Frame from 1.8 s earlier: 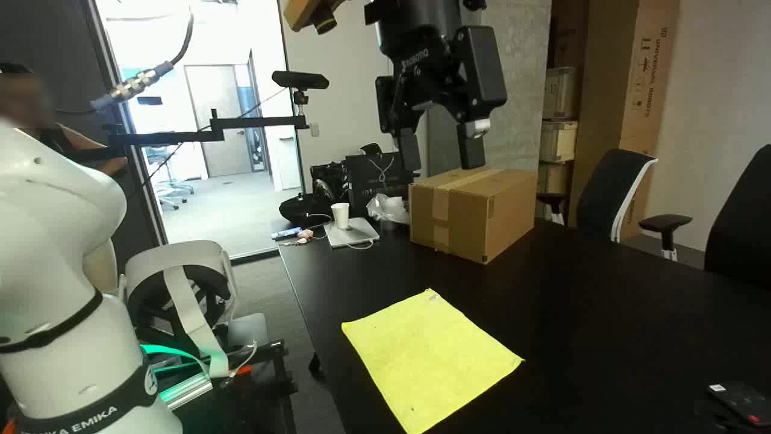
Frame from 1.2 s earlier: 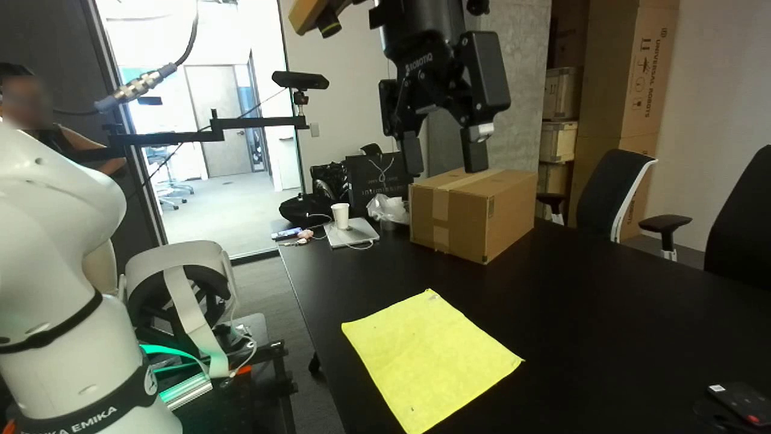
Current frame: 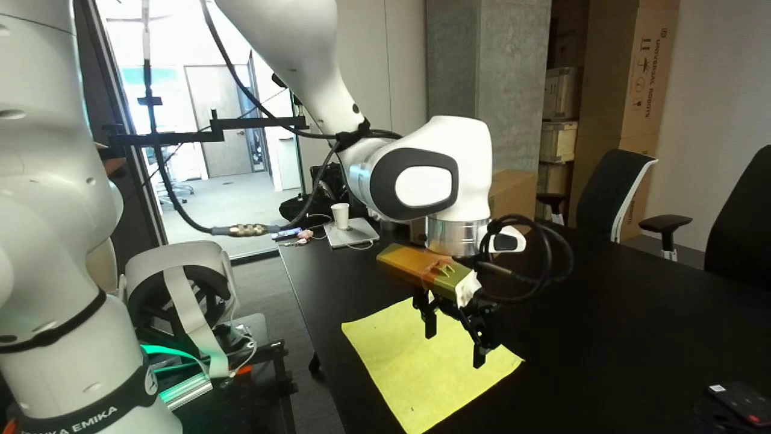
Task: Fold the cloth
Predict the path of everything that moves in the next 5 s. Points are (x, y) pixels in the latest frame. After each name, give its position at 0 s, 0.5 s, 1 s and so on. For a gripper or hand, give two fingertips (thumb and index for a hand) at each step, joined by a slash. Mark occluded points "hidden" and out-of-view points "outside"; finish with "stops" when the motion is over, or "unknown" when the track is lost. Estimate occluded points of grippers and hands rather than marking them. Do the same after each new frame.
yellow cloth: (429, 357) (429, 357) (429, 357) (429, 357) (429, 357) (432, 363) (434, 369) (439, 381) (443, 386) (447, 380) (452, 372)
human hand: outside outside (120, 221)/(124, 227) (123, 233)/(130, 238) (122, 233)/(128, 239) stops
gripper: (479, 364)/(433, 338) (472, 384)/(434, 357) (464, 410)/(432, 380) (447, 429)/(418, 397) (441, 423)/(412, 392) (449, 429)/(418, 398) (450, 431)/(432, 413) outside outside (486, 412)/(480, 408) (494, 390)/(489, 387)

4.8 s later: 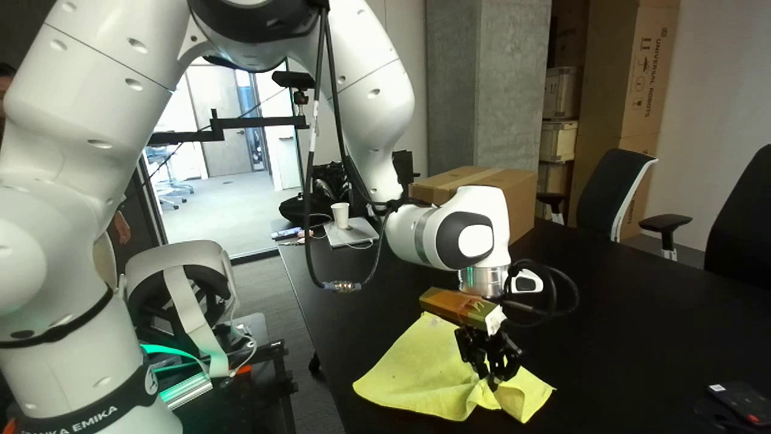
yellow cloth: (448, 374) (458, 370) (469, 365) stops
gripper: (494, 394)/(488, 391) (505, 384)/(500, 382) (527, 355)/(522, 355) (522, 335)/(518, 337) (503, 334)/(502, 334) (495, 321)/(478, 313) (476, 323)/(445, 306) (449, 352)/(419, 332) (435, 364)/(406, 343) (432, 377)/(403, 354) (441, 388)/(412, 365)

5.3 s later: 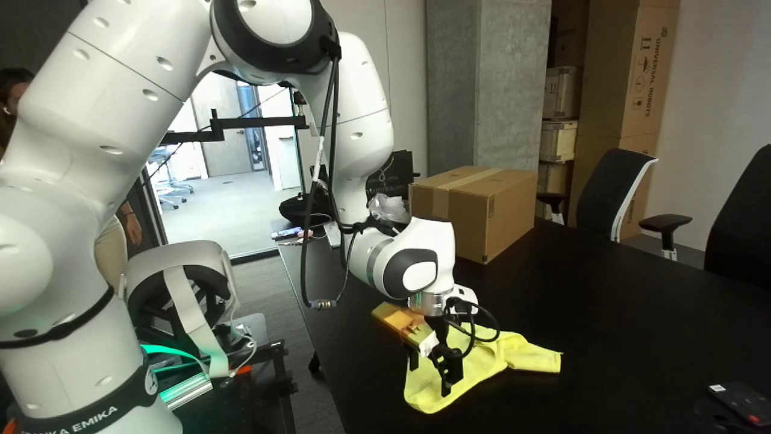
yellow cloth: (467, 360) (468, 360) (470, 360) (472, 358) (474, 354) (475, 348) (476, 342) (477, 336) (479, 328) stops
gripper: (445, 393)/(415, 370) (440, 404)/(411, 380) (434, 399)/(422, 389) (436, 397)/(434, 395) (451, 372)/(449, 372) (442, 337)/(440, 337) (435, 324)/(433, 325) (439, 312)/(437, 313) (446, 299)/(444, 301) (459, 283)/(448, 294) (492, 266)/(467, 281)

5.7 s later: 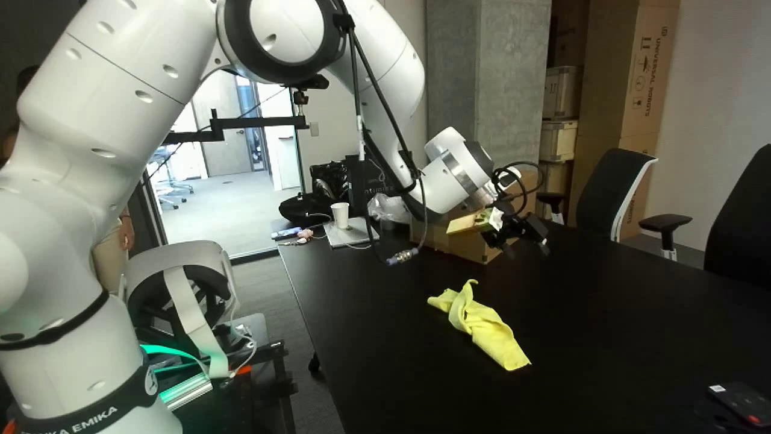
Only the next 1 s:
gripper: (547, 254)/(515, 258) (543, 263)/(506, 262) (515, 227)/(477, 228)

